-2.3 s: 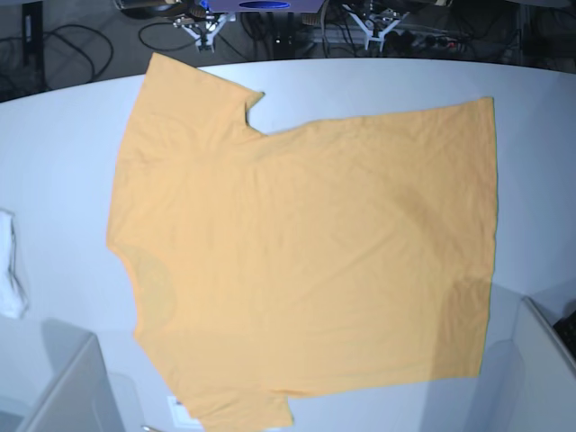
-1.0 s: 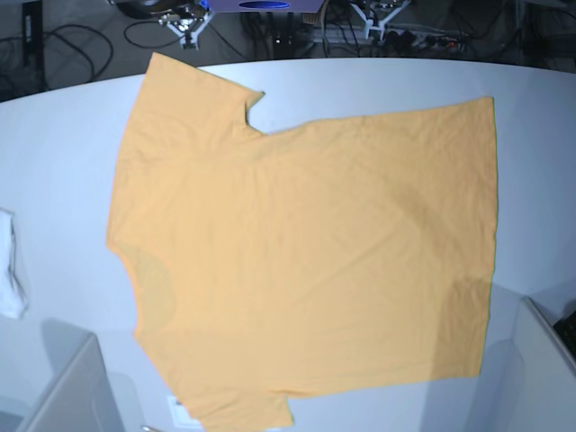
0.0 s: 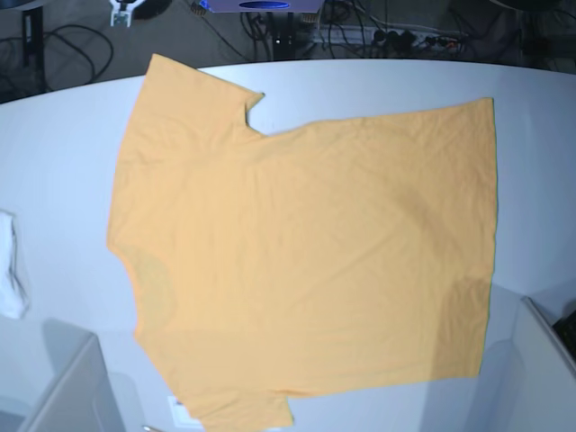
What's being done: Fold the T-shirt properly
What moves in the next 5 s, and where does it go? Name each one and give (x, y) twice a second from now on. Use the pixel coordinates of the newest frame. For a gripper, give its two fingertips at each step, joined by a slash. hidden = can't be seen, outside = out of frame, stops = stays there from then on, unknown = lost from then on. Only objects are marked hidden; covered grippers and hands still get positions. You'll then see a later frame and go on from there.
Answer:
robot's left gripper: outside (398, 25)/(398, 25) (430, 59)/(424, 59) (507, 80)/(476, 86) (539, 71)/(508, 79) (523, 75)/(493, 84) (501, 99)/(475, 110) (491, 114)/(467, 126) (480, 113)/(464, 125) (483, 110)/(472, 122) (463, 122)/(459, 125)
robot's right gripper: (133, 2)/(133, 2) (95, 93)/(95, 93) (109, 142)/(89, 133) (116, 136)/(97, 123) (149, 136)/(130, 126) (149, 127)/(148, 127) stops

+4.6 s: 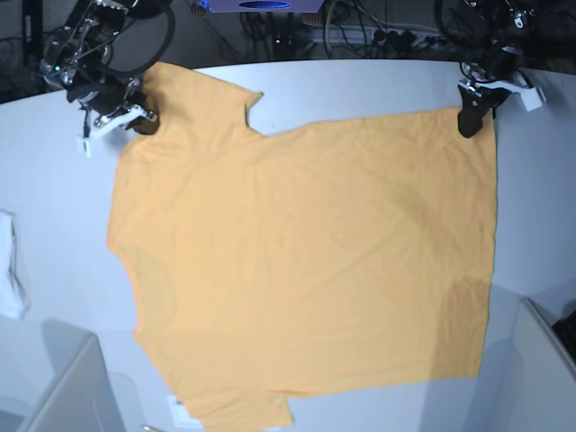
yellow T-shirt: (293, 250) (293, 250) (300, 233) (303, 226) (306, 233) (310, 249) (313, 258) (314, 262) (316, 266) (318, 269) (320, 272)
robot's left gripper: (475, 119)/(463, 130) (459, 122)/(459, 123) (470, 106)/(470, 106) (478, 96)/(478, 96) (482, 125)/(481, 125) (484, 145)/(484, 145) (489, 160)/(488, 160) (487, 177)/(487, 178) (493, 190)/(493, 190) (486, 200)/(486, 200) (485, 213)/(485, 213)
robot's right gripper: (148, 131)/(147, 131) (148, 131)/(147, 131) (149, 116)/(149, 116) (144, 101)/(143, 101) (134, 148)/(134, 148) (133, 199)/(133, 199) (164, 221)/(164, 221) (173, 237)/(172, 237) (192, 253)/(192, 252) (191, 276)/(191, 276) (195, 291)/(195, 291)

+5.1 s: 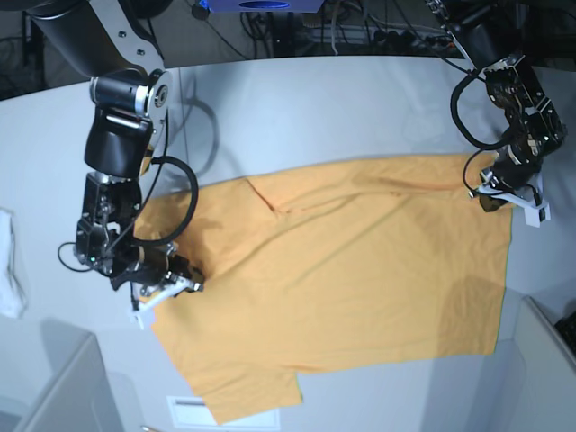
yellow T-shirt: (320, 273) (320, 274) (320, 274) (318, 274) (318, 274) (318, 274) (318, 274) (320, 249) (318, 222) (313, 203) (311, 194)
robot's left gripper: (485, 211)/(485, 211) (488, 224)/(488, 224) (504, 226)/(478, 239) (539, 189)/(517, 207) (516, 143)/(499, 163) (509, 168)/(497, 190) (499, 173)/(498, 174) (517, 155)/(516, 156) (518, 118)/(517, 118) (516, 102)/(515, 103) (515, 99)/(514, 100)
robot's right gripper: (196, 291)/(195, 291) (188, 287)/(188, 287) (168, 297)/(157, 287) (132, 261)/(123, 248) (147, 216)/(140, 190) (141, 224)/(134, 199) (133, 209)/(132, 208) (124, 187)/(124, 186) (120, 153)/(120, 152) (118, 121)/(117, 120) (117, 110)/(116, 109)

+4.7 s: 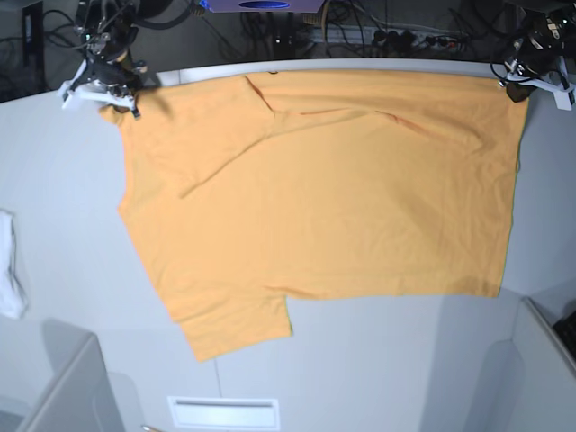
robot's left gripper: (515, 99)/(514, 100) (517, 97)/(515, 98) (556, 82)/(534, 102) (574, 162)/(558, 169) (530, 202)/(530, 202) (531, 199)/(531, 199) (530, 197)/(530, 197) (547, 219)/(538, 222) (532, 269)/(494, 282) (511, 275)/(473, 288) (491, 280)/(470, 287)
robot's right gripper: (117, 112)/(116, 111) (118, 107)/(117, 106) (94, 104)/(90, 90) (76, 205)/(70, 191) (123, 300)/(111, 284) (169, 314)/(146, 299) (180, 311)/(157, 301) (167, 300)/(166, 300) stops

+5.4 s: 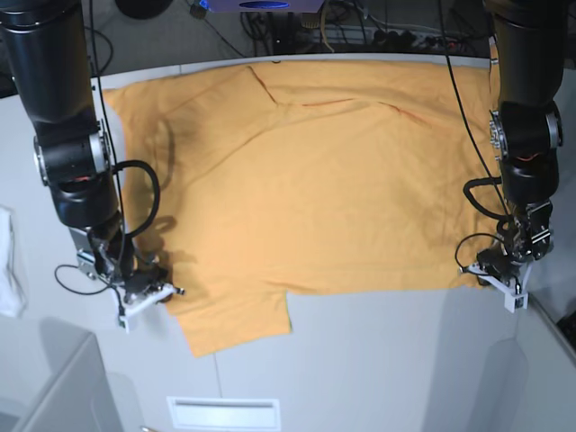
yellow T-shirt: (311, 190) (311, 188) (311, 186) (312, 182) (314, 171) (316, 162) (314, 153) (314, 143) (314, 136) (315, 131) (316, 129)
robot's left gripper: (481, 281)/(480, 281) (494, 273)/(493, 273) (500, 286)/(498, 286) (509, 271)/(507, 271) (508, 251)/(507, 251) (521, 245)/(519, 245) (515, 221)/(514, 221) (513, 207)/(511, 206) (519, 184)/(517, 184) (519, 156)/(517, 155) (513, 131)/(511, 130)
robot's right gripper: (163, 297)/(163, 297) (162, 296)/(162, 296) (166, 311)/(166, 311) (164, 294)/(164, 294) (151, 272)/(151, 272) (148, 259)/(148, 258) (148, 241)/(147, 241) (132, 229)/(131, 229) (124, 216)/(124, 216) (126, 193)/(126, 193) (129, 161)/(129, 161)

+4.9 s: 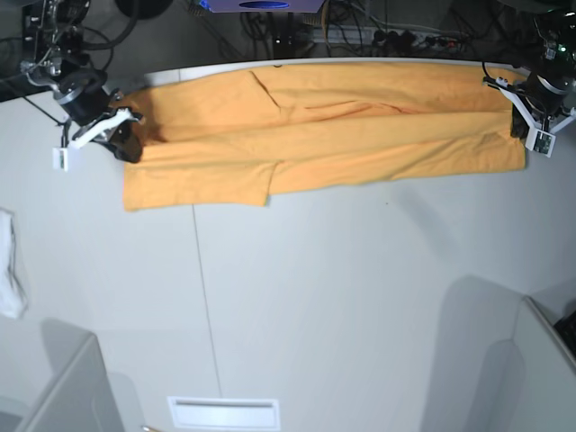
yellow T-shirt: (316, 130) (316, 128) (317, 126) (317, 126) (314, 146) (307, 180) (304, 186) (304, 186) (304, 186) (312, 185) (325, 183)
robot's left gripper: (515, 135)/(513, 135) (513, 128)/(511, 127) (521, 124)/(503, 117) (542, 130)/(517, 123) (496, 113)/(496, 113) (478, 175)/(478, 175) (540, 189)/(540, 189) (541, 174)/(506, 178) (509, 184)/(477, 188) (485, 185)/(483, 185) (514, 191)/(511, 191)
robot's right gripper: (130, 167)/(129, 167) (127, 144)/(127, 144) (130, 130)/(129, 129) (130, 145)/(115, 144) (155, 140)/(155, 140) (143, 190)/(143, 190) (152, 211)/(152, 211) (161, 197)/(161, 197) (163, 194)/(163, 194) stops

